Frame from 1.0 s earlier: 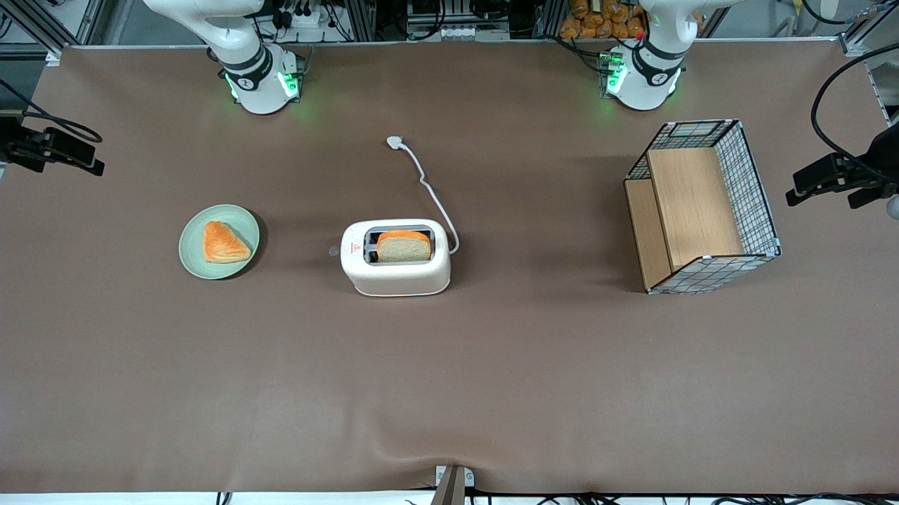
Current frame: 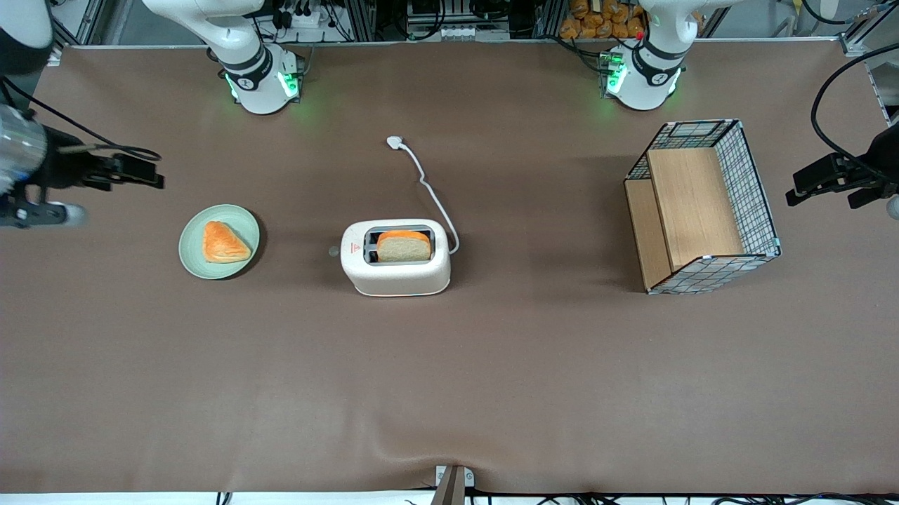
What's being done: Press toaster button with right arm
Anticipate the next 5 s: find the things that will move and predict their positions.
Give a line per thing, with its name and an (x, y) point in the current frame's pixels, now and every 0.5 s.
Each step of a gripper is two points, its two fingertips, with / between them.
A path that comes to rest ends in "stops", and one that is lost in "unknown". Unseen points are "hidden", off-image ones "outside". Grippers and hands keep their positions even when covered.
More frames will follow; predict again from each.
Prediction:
gripper: (115, 186)/(163, 183) (177, 199)/(219, 193) (212, 207)/(248, 202) (255, 216)/(289, 212) (275, 217)/(307, 213) (303, 220)/(321, 217) (332, 234)/(333, 234) (334, 247)/(334, 247) (333, 250)/(334, 250) stops

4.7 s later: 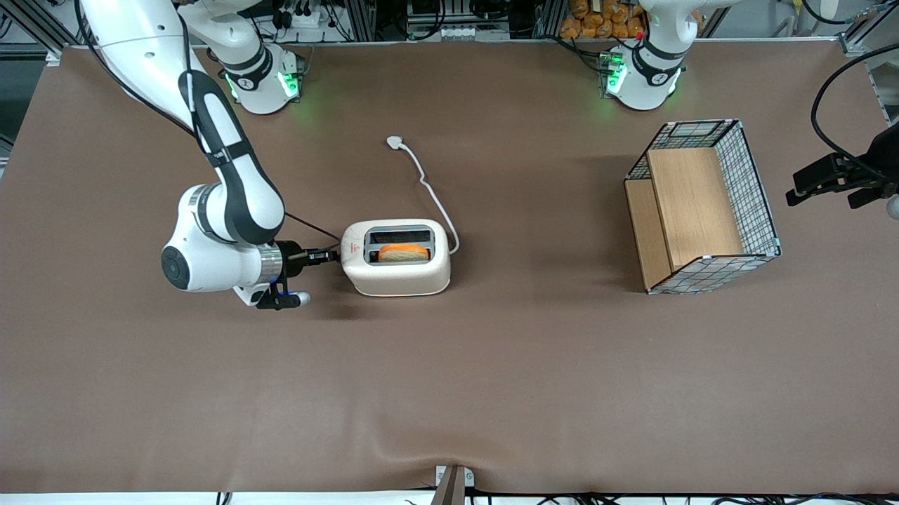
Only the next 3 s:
gripper: (336, 255)/(337, 255) (337, 256)/(337, 256) (296, 251)/(303, 250) (203, 239)/(237, 232) (120, 210)/(166, 202) (66, 191)/(118, 187) (67, 183)/(119, 185)

